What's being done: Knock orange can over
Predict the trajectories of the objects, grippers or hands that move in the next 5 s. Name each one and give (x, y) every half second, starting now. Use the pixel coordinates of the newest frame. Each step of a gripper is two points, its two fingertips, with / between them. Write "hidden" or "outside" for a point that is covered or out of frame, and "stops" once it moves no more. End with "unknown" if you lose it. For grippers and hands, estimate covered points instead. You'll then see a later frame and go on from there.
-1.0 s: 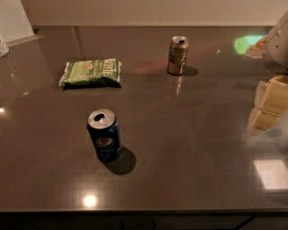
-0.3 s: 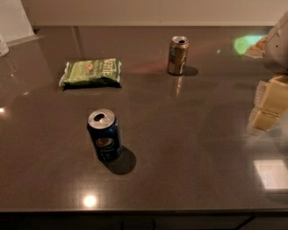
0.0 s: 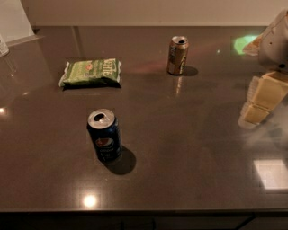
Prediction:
robot gripper: (244, 125)/(244, 51) (217, 106)/(227, 43) (198, 91)/(216, 36) (187, 82)/(210, 36) (175, 76)/(200, 35) (171, 70)/(196, 34) (168, 64)/(193, 32) (167, 60)/(187, 36) (170, 57)/(176, 46) (170, 58)/(176, 46) (174, 59)/(179, 47)

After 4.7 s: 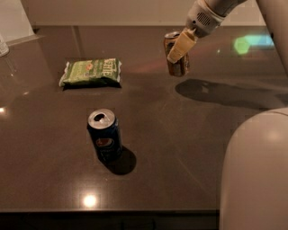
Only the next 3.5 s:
orange can: (176, 54) (181, 51) (190, 60) (197, 73) (197, 83) (192, 89) (185, 90) (178, 90)
robot gripper: (171, 60)/(176, 48) (176, 59)/(181, 46) (186, 69)/(189, 55) (195, 83)/(196, 68) (195, 93)/(196, 78) (190, 99)/(191, 84) (189, 105)/(190, 77) (188, 111)/(189, 69)

